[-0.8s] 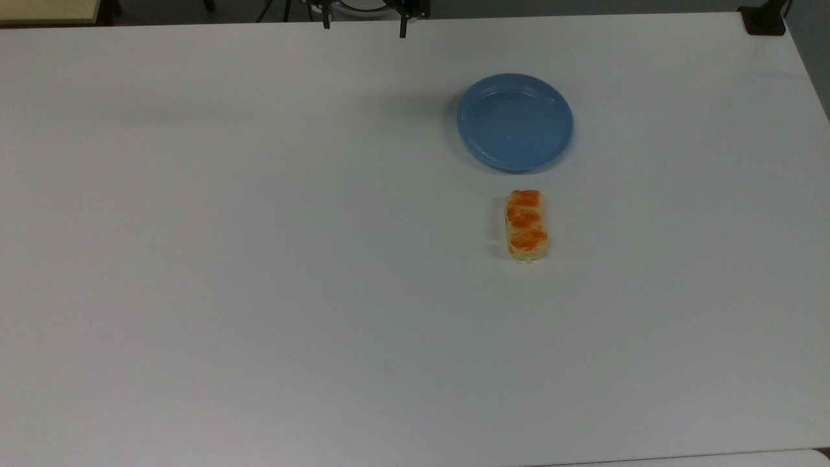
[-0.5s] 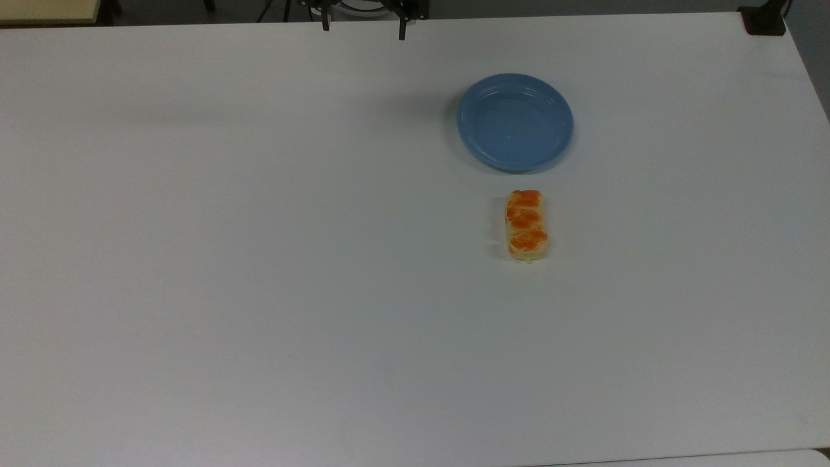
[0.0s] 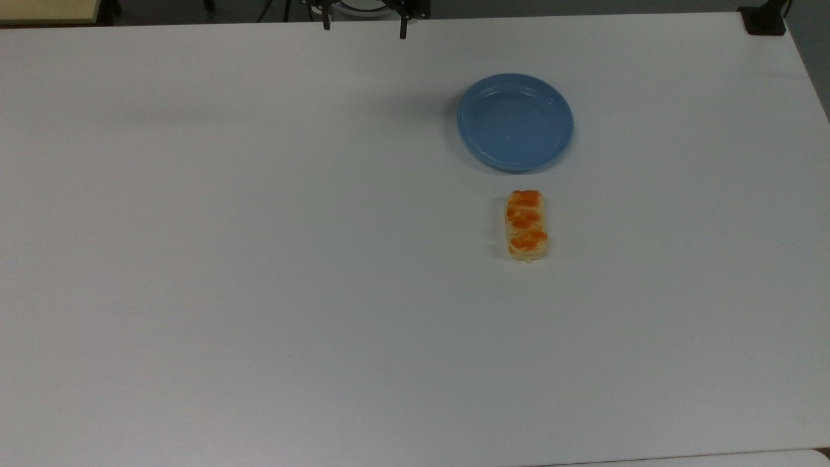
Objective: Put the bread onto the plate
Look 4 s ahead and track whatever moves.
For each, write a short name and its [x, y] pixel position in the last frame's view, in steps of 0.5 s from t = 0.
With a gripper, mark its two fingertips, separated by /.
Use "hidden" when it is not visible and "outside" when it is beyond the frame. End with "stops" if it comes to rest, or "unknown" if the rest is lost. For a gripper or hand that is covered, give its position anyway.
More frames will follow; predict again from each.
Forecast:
toasted bread: [527, 226] [527, 226] [527, 226] [527, 226] [524, 225] [517, 176] [513, 112] [518, 110] [520, 115]
robot gripper: [327, 29]/[403, 38] [413, 110]/[485, 115] [472, 175]/[538, 177] [490, 211]/[546, 212] [506, 223]/[535, 226] [508, 174]/[527, 176] [506, 109]/[524, 110] [504, 108]/[537, 108] [482, 82]/[538, 82]

